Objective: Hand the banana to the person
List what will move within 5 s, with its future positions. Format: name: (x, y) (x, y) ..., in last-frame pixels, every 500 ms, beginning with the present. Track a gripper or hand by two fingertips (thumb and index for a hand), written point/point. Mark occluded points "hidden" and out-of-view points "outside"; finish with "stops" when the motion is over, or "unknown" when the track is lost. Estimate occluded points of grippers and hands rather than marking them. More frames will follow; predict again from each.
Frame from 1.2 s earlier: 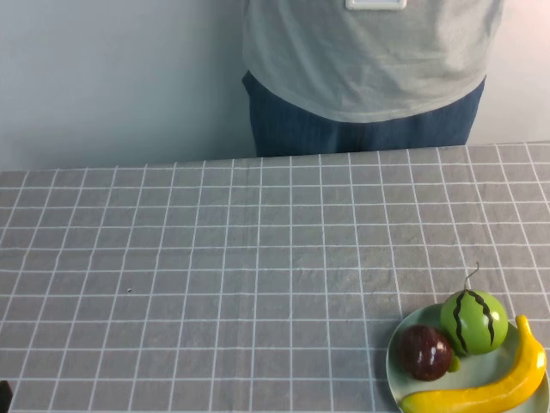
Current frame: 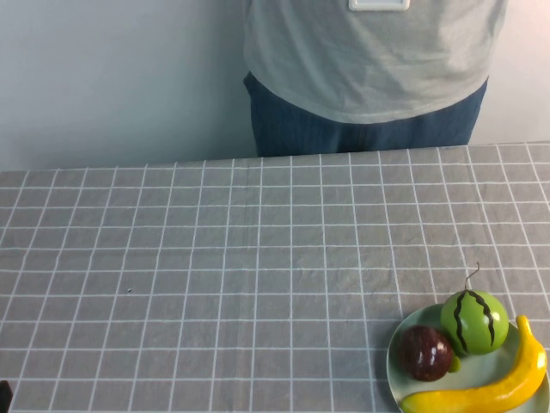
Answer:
yellow banana: (495, 387) (495, 387) (495, 387) (495, 387) (495, 387) (494, 387) (492, 385) (484, 376) (469, 326) (441, 160) (387, 79)
robot's right gripper: outside outside outside (493, 397)/(494, 367) outside/(474, 365) (514, 398)/(491, 348) (504, 405)/(481, 361) (498, 394)/(494, 387) (472, 351)/(494, 330) (431, 170)/(432, 169) (365, 97)/(366, 97)

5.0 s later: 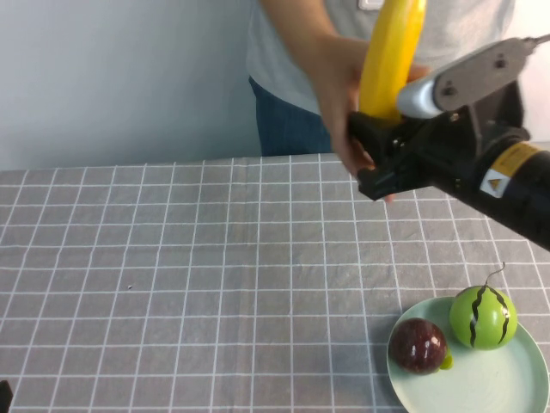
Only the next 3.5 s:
yellow banana: (387, 79) (376, 86) (339, 100) (323, 104) (332, 104) (342, 109) (349, 111) (350, 111)
person's hand: (427, 71)/(388, 198) (403, 87)/(372, 184) (357, 111)/(342, 179) (337, 126)/(348, 145) (345, 133)/(372, 112) (355, 138)/(378, 114) (362, 140)/(383, 115) (363, 139)/(384, 115)
robot's right gripper: (365, 97)/(366, 97) (339, 108)/(365, 93) (332, 142)/(379, 115) (450, 184)/(459, 178) outside outside outside outside

